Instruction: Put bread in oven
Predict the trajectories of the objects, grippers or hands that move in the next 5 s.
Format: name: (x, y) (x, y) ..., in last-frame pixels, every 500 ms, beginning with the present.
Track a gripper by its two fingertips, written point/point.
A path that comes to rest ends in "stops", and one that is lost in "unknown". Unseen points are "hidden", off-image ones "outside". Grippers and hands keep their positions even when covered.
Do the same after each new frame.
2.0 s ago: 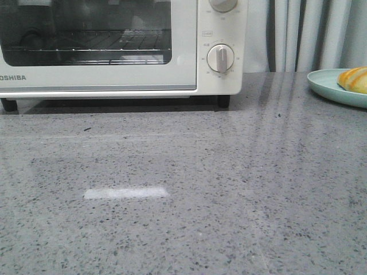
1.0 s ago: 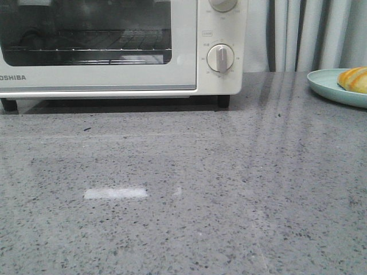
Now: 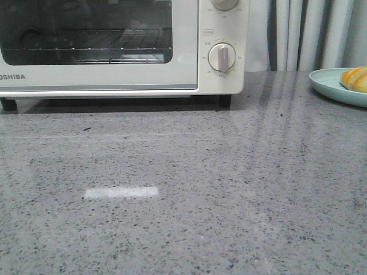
oven door with glass window: (97, 44) (97, 44) (97, 44) (97, 76) (97, 117) stops
wire oven rack: (99, 41) (99, 41) (99, 41) (99, 45) (99, 50) (97, 56) stops

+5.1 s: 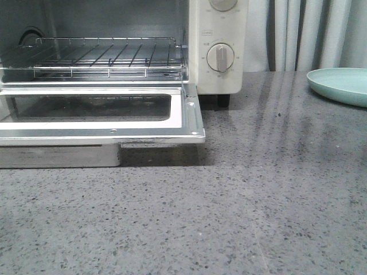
golden croissant bread: hidden (77, 18) (96, 35) (96, 32) (102, 32) (106, 38) stops
right gripper: outside (99, 1)/(122, 30) (99, 26)/(132, 49) (94, 25)/(129, 48) (99, 26)/(138, 47) (108, 47)/(161, 44) outside outside outside outside outside

